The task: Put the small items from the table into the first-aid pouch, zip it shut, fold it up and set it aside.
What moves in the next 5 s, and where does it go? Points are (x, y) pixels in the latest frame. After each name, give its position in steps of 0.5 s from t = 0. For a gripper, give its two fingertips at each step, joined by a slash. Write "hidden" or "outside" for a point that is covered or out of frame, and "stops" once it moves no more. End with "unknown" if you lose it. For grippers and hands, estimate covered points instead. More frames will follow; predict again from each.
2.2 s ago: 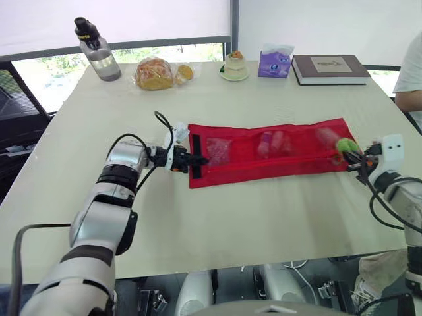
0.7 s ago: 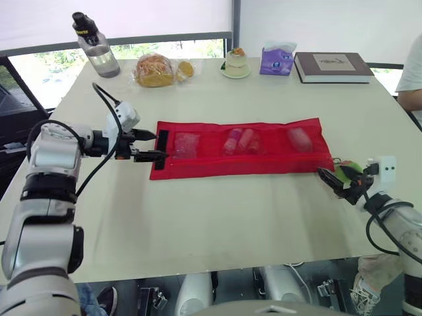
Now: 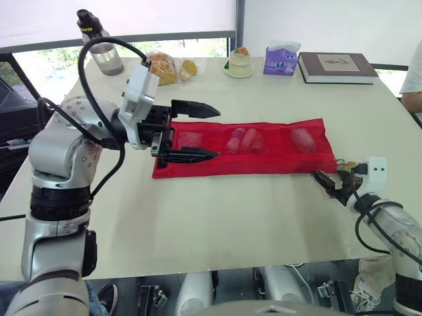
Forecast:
red first-aid pouch: (243, 149) (244, 149) (232, 146) (238, 147) (249, 151) (256, 153) (256, 153) (259, 154) (264, 155) (256, 160) (230, 163)
green zipper pull charm: (349, 171) (348, 170) (338, 162) (326, 153) (313, 145) (295, 151) (269, 177) (261, 187) (264, 188) (263, 191) (250, 194)
left gripper: (221, 114)/(220, 154) (229, 117)/(225, 161) (228, 119)/(224, 163) (226, 117)/(223, 160) (224, 113)/(222, 155) (213, 118)/(216, 152) (191, 136)/(203, 151) (193, 146)/(203, 153) (211, 153)/(212, 157) (207, 165)/(207, 167) (182, 163)/(183, 165)
right gripper: (313, 171)/(336, 171) (312, 167)/(328, 169) (309, 157)/(314, 156) (303, 157)/(306, 155) (296, 160)/(300, 156) (293, 163)/(299, 153) (296, 167)/(306, 142) (295, 166)/(307, 135) (293, 161)/(305, 129) (292, 161)/(304, 129) (275, 156)/(282, 135)

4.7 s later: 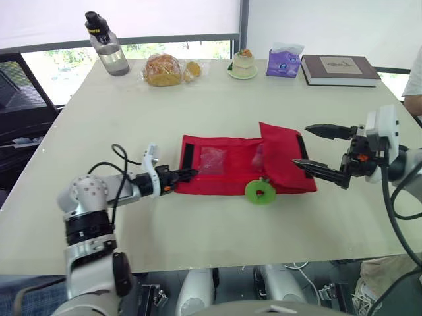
red first-aid pouch: (247, 163) (219, 163) (237, 150) (258, 153) (260, 155) (263, 160) (266, 162) (268, 164) (271, 165) (276, 167) (270, 167)
green zipper pull charm: (260, 192) (243, 196) (244, 194) (246, 195) (252, 201) (254, 201) (255, 202) (256, 202) stops
left gripper: (198, 171)/(198, 172) (172, 159)/(173, 161) (221, 134)/(222, 137) (274, 140)/(274, 142) (276, 145)/(276, 147) (281, 152)/(282, 154) (286, 156)/(287, 158) (292, 159)/(292, 161) (295, 141)/(296, 144) (303, 175)/(302, 178) (299, 198)/(298, 202)
right gripper: (292, 161)/(304, 128) (264, 153)/(268, 140) (250, 159)/(252, 157) (257, 161)/(259, 159) (278, 151)/(279, 149) (307, 174)/(314, 155) (315, 180)/(323, 157) (317, 181)/(326, 157) (321, 183)/(330, 158) (323, 183)/(333, 158) (325, 184)/(335, 161)

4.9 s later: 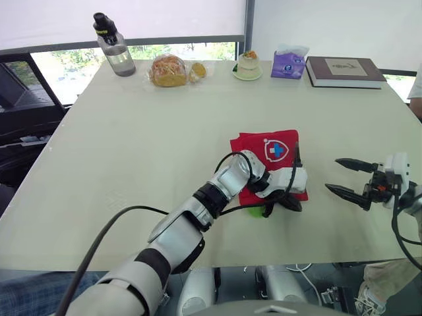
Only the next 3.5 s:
red first-aid pouch: (270, 167) (271, 167) (270, 167) (269, 167) (267, 167) (270, 153) (308, 129) (356, 112)
green zipper pull charm: (258, 205) (257, 201) (256, 201) (257, 204) (253, 204) (251, 184) (279, 141) (322, 106)
left gripper: (302, 207)/(301, 211) (286, 162)/(286, 165) (264, 123)/(265, 126) (231, 110)/(236, 121) (206, 121)/(211, 148) (197, 118)/(203, 153) (196, 99)/(208, 132) (198, 84)/(213, 115)
right gripper: (324, 184)/(334, 161) (325, 184)/(336, 160) (323, 177)/(335, 155) (308, 165)/(320, 147) (286, 174)/(294, 164) (280, 167)/(284, 163) (310, 137)/(314, 135) (353, 115)/(357, 113)

